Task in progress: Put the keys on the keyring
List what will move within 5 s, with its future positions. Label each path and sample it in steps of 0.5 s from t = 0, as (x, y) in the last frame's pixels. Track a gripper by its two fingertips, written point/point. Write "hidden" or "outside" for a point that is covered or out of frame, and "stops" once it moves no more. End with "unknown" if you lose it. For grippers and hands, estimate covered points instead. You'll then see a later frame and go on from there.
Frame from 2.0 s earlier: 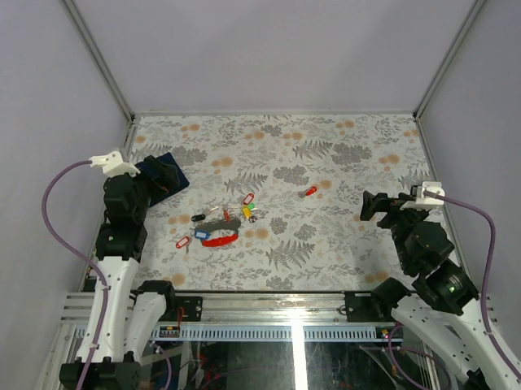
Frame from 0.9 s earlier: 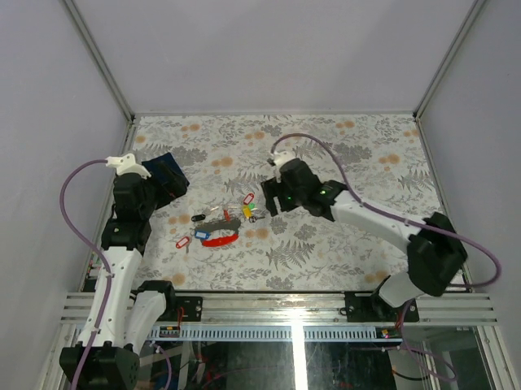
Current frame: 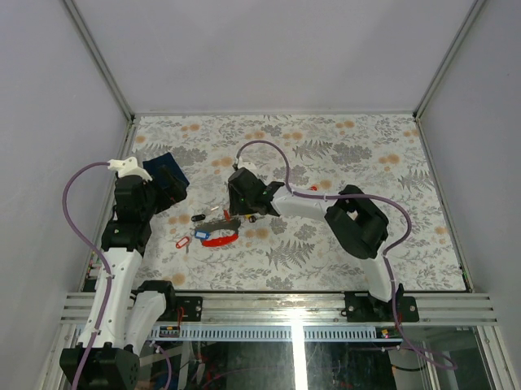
metal keyring holder with red handle and tags: (219, 232) (219, 232) (219, 231) (220, 231) (220, 231) (220, 231) (220, 231) (220, 231) (225, 232) (244, 235) (288, 241)
robot's left gripper: (158, 195)/(184, 183) (158, 195)/(184, 183) (159, 195)/(184, 183) (160, 195)/(185, 183) (160, 196)/(186, 184) (161, 196)/(186, 184) (161, 196)/(186, 184) (161, 196)/(186, 184) (161, 196)/(186, 184) (164, 196)/(189, 185) (172, 198)/(196, 188)
robot's right gripper: (232, 211)/(242, 210) (232, 214)/(241, 213) (236, 214)/(245, 212) (245, 210)/(259, 207) (241, 212)/(253, 208) (236, 215)/(246, 211) (237, 220)/(246, 216) (240, 223)/(245, 221) (243, 222)/(243, 222) (270, 239)/(270, 239) (314, 233)/(314, 233)

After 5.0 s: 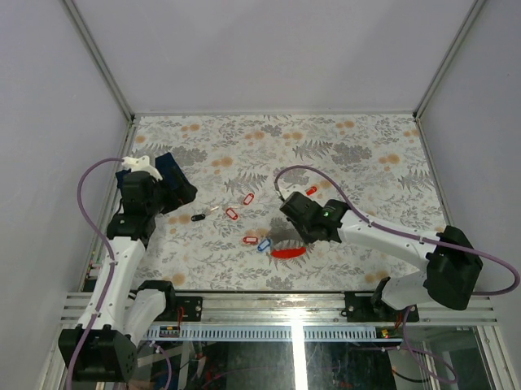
metal keyring holder with red handle and tags: (287, 241) (302, 243) (302, 243) (302, 243) (298, 244) (293, 246) (291, 247) (291, 247) (291, 247) (291, 247) (294, 241)
robot's left gripper: (171, 198)/(196, 188) (176, 200)/(200, 190) (179, 201)/(203, 192) stops
robot's right gripper: (311, 234)/(311, 233) (311, 229)/(321, 223) (281, 227)/(291, 222) (277, 234)/(289, 230) (277, 238)/(289, 234) (263, 248)/(272, 245) (275, 228)/(280, 226) (269, 232)/(276, 228) (266, 234)/(273, 230) (269, 237)/(274, 234) (274, 233)/(274, 233)

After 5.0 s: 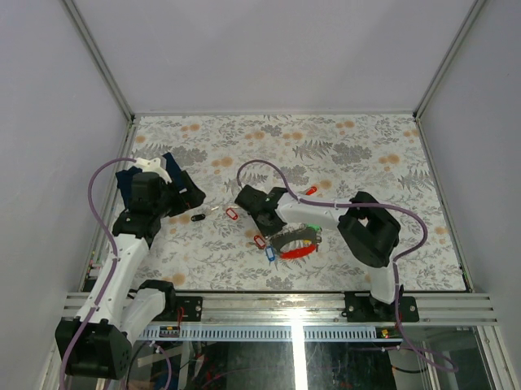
metal keyring holder with red handle and tags: (294, 241) (295, 248) (294, 254) (285, 250) (275, 246) (275, 240) (275, 233) (278, 231) (280, 230) (275, 227) (273, 223)
robot's left gripper: (180, 202)/(204, 193) (192, 196)/(215, 195) (239, 214)/(254, 222) (262, 227)/(269, 236) (275, 226)/(275, 229) (278, 227)/(278, 232) (280, 224)/(281, 237) (282, 221)/(285, 230) (283, 222)/(286, 231) (282, 220)/(284, 224) (279, 221)/(280, 225)
robot's right gripper: (274, 233)/(274, 233) (275, 231)/(275, 231) (284, 249)/(284, 249) (286, 242)/(286, 242) (284, 236)/(284, 236) (285, 228)/(285, 228) (284, 221)/(284, 221) (284, 219)/(284, 219) (282, 219)/(282, 219) (280, 218)/(280, 218) (292, 210)/(296, 202)

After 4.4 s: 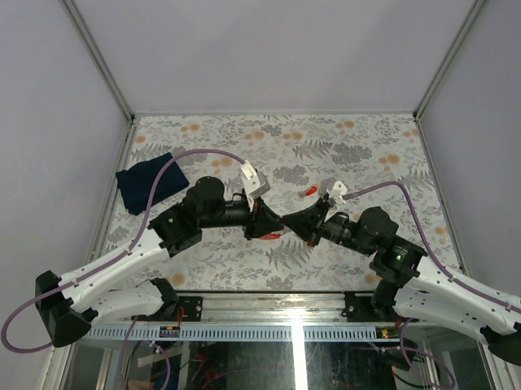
metal keyring holder with red handle and tags: (275, 227) (273, 224) (271, 220) (268, 217) (263, 216) (258, 213) (258, 204) (264, 184) (265, 178) stops
robot's left gripper: (282, 221)/(284, 225) (279, 220)/(280, 225) (281, 219)/(282, 224) (271, 216)/(272, 222) (263, 219)/(263, 225) (255, 223)/(255, 229) (253, 209)/(254, 215) (255, 176)/(257, 181) (251, 171)/(253, 176) (252, 172)/(254, 178) (254, 173)/(256, 179)
robot's right gripper: (281, 218)/(281, 218) (288, 212)/(292, 204) (298, 203)/(303, 194) (284, 220)/(287, 211) (297, 212)/(302, 203) (303, 215)/(307, 208) (293, 204)/(299, 199) (304, 167)/(306, 167) (299, 165)/(299, 165) (297, 166)/(296, 165) (295, 167)/(293, 166)

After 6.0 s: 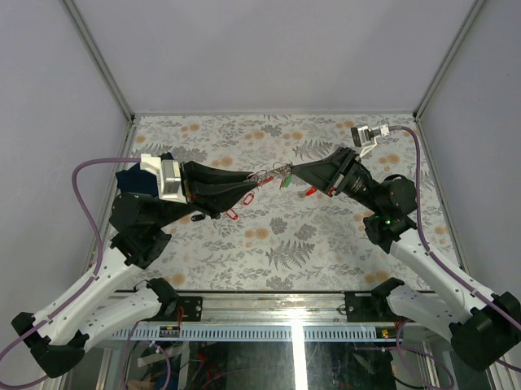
metal keyring holder with red handle and tags: (265, 176) (267, 176) (269, 176) (280, 189) (301, 208) (300, 213) (300, 218) (301, 215) (301, 212) (299, 218) (299, 221)
robot's left gripper: (254, 174)/(256, 179) (256, 174)/(257, 179) (255, 175)/(257, 181) (255, 173)/(260, 190) (259, 177)/(262, 191) (279, 194)/(280, 210) (292, 197)/(292, 210) (266, 182)/(272, 199) (277, 192)/(281, 213) (287, 200)/(287, 212) (296, 197)/(296, 209)
robot's right gripper: (293, 168)/(292, 167) (293, 167)/(293, 167) (294, 159)/(294, 159) (300, 158)/(300, 158) (309, 183)/(309, 183) (306, 197)/(306, 197) (305, 201)/(305, 201) (306, 197)/(306, 197) (304, 196)/(304, 196) (304, 200)/(304, 200) (304, 203)/(304, 203)

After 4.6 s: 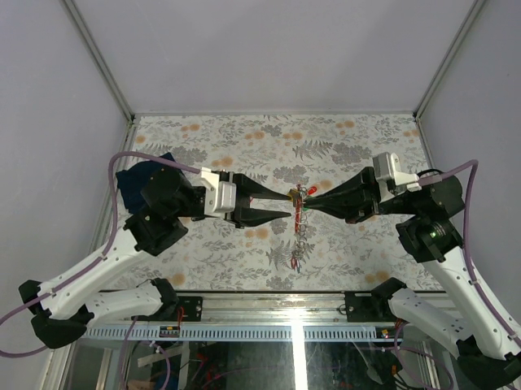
metal keyring holder with red handle and tags: (299, 220) (299, 221) (301, 218) (300, 220) (298, 223) (294, 219) (295, 212) (292, 214) (289, 218) (289, 216) (286, 221)
robot's left gripper: (292, 199)/(292, 211) (297, 198)/(296, 211) (301, 200)/(301, 210) (302, 203)/(302, 204) (301, 206)/(301, 207) (297, 203)/(297, 204) (297, 197)/(297, 198) (295, 198)/(296, 199) (295, 197)/(295, 198) (274, 196)/(275, 212) (270, 199)/(272, 214)
robot's right gripper: (305, 202)/(305, 202) (304, 203)/(304, 203) (303, 201)/(303, 201) (303, 203)/(303, 203) (307, 208)/(306, 199) (313, 210)/(313, 198) (298, 211)/(298, 202) (296, 205)/(297, 198) (293, 202)/(293, 202) (290, 203)/(290, 203) (289, 207)/(289, 207)

